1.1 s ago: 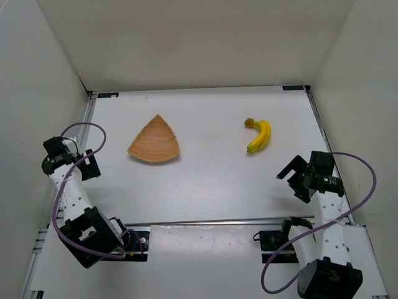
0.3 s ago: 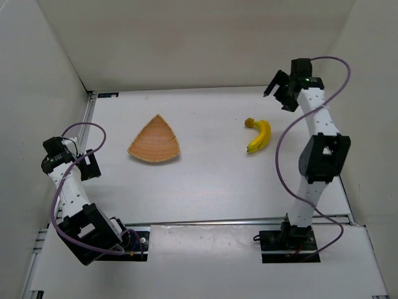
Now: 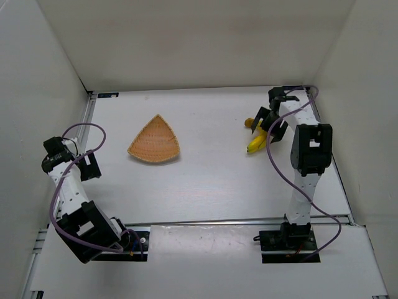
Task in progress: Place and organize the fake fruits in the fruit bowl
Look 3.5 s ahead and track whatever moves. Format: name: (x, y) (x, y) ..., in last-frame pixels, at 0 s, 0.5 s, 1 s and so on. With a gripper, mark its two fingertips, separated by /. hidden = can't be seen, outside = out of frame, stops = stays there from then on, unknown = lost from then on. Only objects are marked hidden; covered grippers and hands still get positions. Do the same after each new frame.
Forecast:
yellow fake banana bunch: (260, 134) (209, 122) (156, 119) (154, 136) (150, 141) stops
left gripper: (99, 176)/(85, 180) (100, 176)/(85, 180) (100, 176)/(85, 180) (101, 177)/(86, 181) (99, 175)/(84, 179) (89, 159)/(74, 165) (93, 164)/(77, 169) (98, 168)/(81, 173)
right gripper: (252, 132)/(272, 142) (208, 129)/(220, 132) (157, 125)/(168, 127) (156, 136)/(168, 137) (188, 134)/(202, 136) (284, 155)/(296, 165) (286, 158)/(298, 168) (285, 160)/(297, 169)

